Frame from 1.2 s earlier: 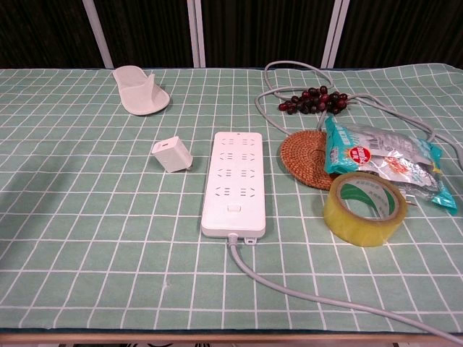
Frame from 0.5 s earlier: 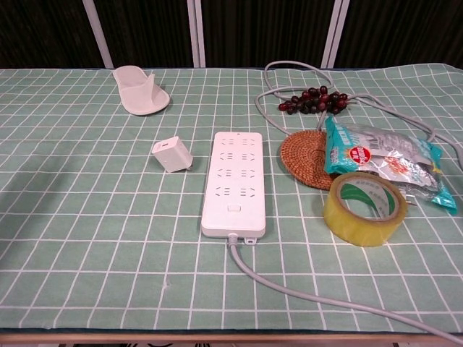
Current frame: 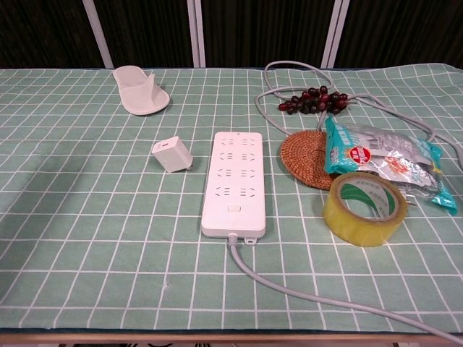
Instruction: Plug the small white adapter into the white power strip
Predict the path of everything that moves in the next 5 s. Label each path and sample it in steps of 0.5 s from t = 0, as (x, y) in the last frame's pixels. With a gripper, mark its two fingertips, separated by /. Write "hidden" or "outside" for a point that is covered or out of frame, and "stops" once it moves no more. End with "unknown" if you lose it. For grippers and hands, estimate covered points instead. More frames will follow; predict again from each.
small white adapter: (172, 155) (172, 155) (172, 155) (172, 155) (172, 155) (173, 154) (173, 142) (179, 118) (193, 112) (208, 122) (217, 132)
robot gripper: outside (68, 134)/(87, 79) (109, 142)/(125, 100) (151, 151)/(163, 124) (166, 157)/(175, 135) (172, 158)/(179, 139) (175, 144)/(182, 128) (180, 120)/(189, 104) (195, 115)/(206, 99) (210, 129)/(223, 111) (220, 139)/(233, 120)

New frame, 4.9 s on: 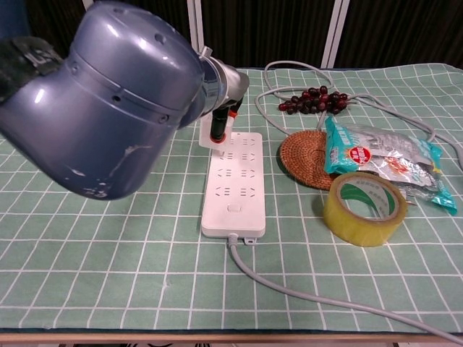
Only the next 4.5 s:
small white adapter: (216, 132) (221, 133) (224, 136) (225, 138) (224, 141) (225, 143) (226, 145) (227, 147) (227, 150) (226, 151)
robot gripper: (218, 139)/(231, 120) (224, 141)/(237, 122) (226, 144)/(238, 125) (227, 147)/(239, 128) (226, 151)/(239, 132) (228, 155)/(241, 135) (229, 158)/(242, 139) (229, 162)/(242, 143) (226, 171)/(242, 146) (223, 180)/(242, 147)

